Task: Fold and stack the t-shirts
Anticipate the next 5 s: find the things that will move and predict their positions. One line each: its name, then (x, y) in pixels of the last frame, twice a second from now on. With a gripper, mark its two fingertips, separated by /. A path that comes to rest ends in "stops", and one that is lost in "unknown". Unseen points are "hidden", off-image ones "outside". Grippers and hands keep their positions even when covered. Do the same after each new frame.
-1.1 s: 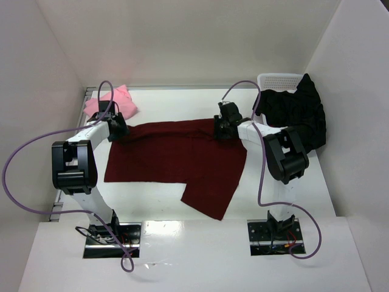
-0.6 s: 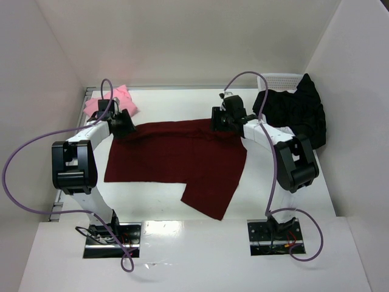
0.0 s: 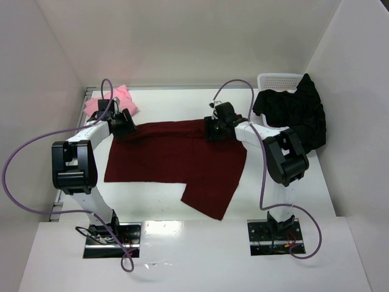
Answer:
left gripper: (125, 136)/(137, 130) (125, 136)/(137, 130) (125, 136)/(137, 130) (125, 136)/(137, 130) (123, 135)/(136, 129) (119, 133)/(134, 127) (114, 137)/(129, 129) (117, 135)/(125, 131) (118, 135)/(121, 132) (110, 144)/(118, 139) (111, 145)/(121, 137)
right gripper: (207, 141)/(205, 127) (207, 142)/(204, 130) (209, 139)/(207, 130) (209, 140)/(208, 135) (207, 142)/(206, 134) (203, 145)/(202, 130) (212, 140)/(212, 124) stops

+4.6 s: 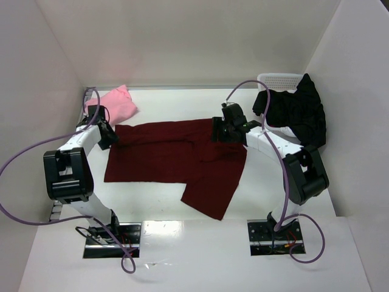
left gripper: (106, 148)/(119, 141) (112, 144)/(122, 136) (115, 140)/(122, 135) (112, 146)/(120, 140) (108, 142)/(119, 135) (111, 138)/(120, 132) (118, 146)/(122, 144) (116, 147)/(124, 143) (115, 146)/(127, 141) (123, 153)/(132, 150) (127, 157)/(133, 154)

